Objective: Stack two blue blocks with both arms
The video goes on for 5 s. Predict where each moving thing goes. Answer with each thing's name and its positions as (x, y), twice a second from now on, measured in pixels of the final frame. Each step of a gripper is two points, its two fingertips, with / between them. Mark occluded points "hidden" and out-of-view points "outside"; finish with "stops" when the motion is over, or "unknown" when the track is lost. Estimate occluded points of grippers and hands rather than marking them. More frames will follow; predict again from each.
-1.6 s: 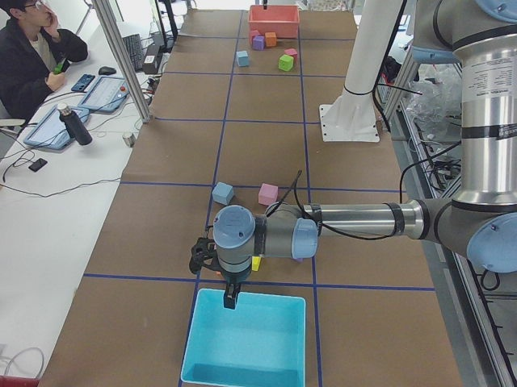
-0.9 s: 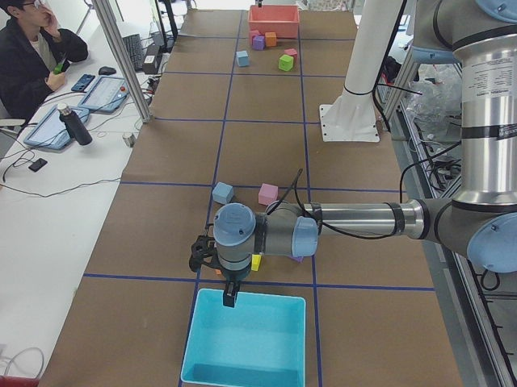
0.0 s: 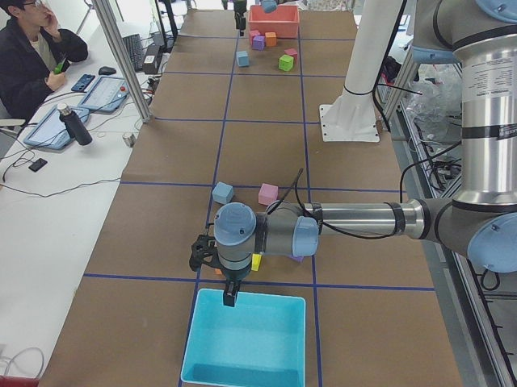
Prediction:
light blue block: (242, 58) (242, 58) (242, 58) (241, 59) (237, 62) (233, 64) (237, 77) (247, 96) (255, 113) stops
robot's right gripper: (242, 36)/(238, 29) (242, 51)/(238, 43) (242, 56)/(239, 49) (245, 62)/(241, 54) (244, 63)/(242, 58) (234, 65)/(233, 59) (237, 85)/(238, 79) (251, 111)/(253, 103) (256, 118)/(257, 110) (257, 121)/(257, 113) (257, 123)/(258, 113)

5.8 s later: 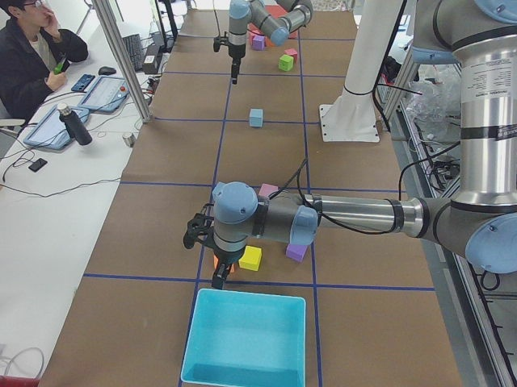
light blue block: (223, 193) hidden (223, 193) (223, 193) (223, 193) (223, 193) (223, 193) (223, 189) (224, 182) (228, 166) (240, 137)
robot's left gripper: (220, 283)/(231, 255) (182, 244)/(203, 222) (182, 219)/(202, 199) (198, 190)/(213, 171) (214, 190)/(226, 173) (215, 195)/(225, 178) (216, 196)/(225, 179) (218, 200)/(228, 184) (219, 198)/(226, 188) (219, 168)/(225, 158) (237, 129)/(239, 121)
robot's right gripper: (235, 85)/(238, 75) (225, 48)/(226, 40) (233, 22)/(231, 14) (253, 9)/(250, 1) (265, 5)/outside stops

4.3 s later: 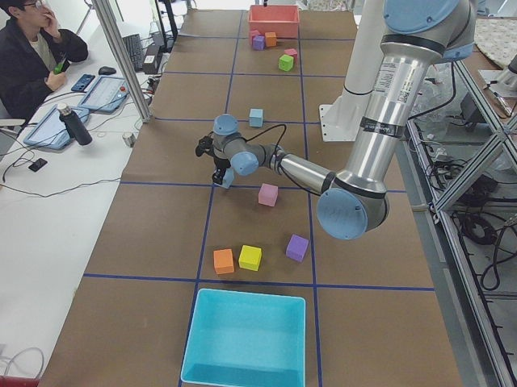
light blue block: (224, 177) (236, 148) (248, 119) (256, 100) (256, 102) (256, 104) (255, 105) stops
robot's left gripper: (220, 184)/(226, 174) (228, 141)/(231, 132) (249, 114)/(250, 106) (256, 107)/(256, 99) (256, 110)/(257, 103) (255, 111)/(257, 104) (254, 112)/(256, 105) (253, 112)/(254, 105) (251, 113)/(253, 106) (251, 116)/(254, 105) (249, 104)/(251, 92)

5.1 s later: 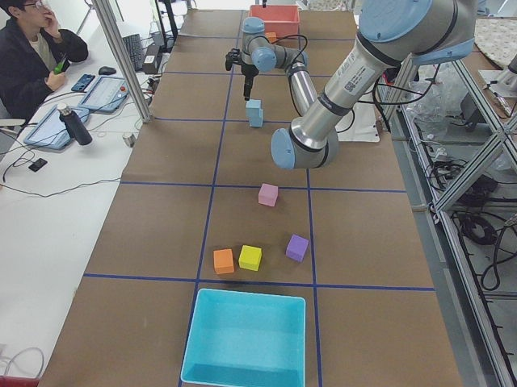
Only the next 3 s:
robot's left gripper: (247, 101)/(250, 88) (223, 123)/(231, 109) (198, 182)/(212, 164) (207, 258)/(218, 234) (221, 287)/(228, 259) (226, 288)/(233, 260) (228, 290)/(234, 261)

